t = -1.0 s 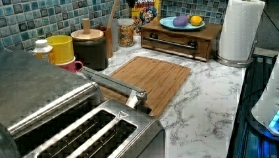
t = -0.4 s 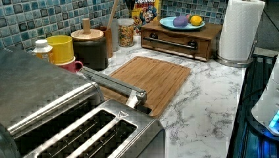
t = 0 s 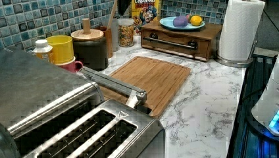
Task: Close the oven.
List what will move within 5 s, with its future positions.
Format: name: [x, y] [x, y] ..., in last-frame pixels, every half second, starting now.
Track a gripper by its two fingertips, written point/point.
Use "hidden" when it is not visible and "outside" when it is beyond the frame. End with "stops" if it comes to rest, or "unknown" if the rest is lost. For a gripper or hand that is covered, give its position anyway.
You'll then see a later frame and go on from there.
black robot gripper: [122, 15]/[119, 14] [139, 22]/[136, 21] [137, 34]/[134, 33] [128, 51]/[125, 50] [123, 60]/[120, 58] [125, 83]/[122, 81] [122, 82]/[119, 80] [117, 81]/[114, 80] [114, 85]/[111, 83] [112, 89]/[109, 87] [112, 88]/[109, 86]

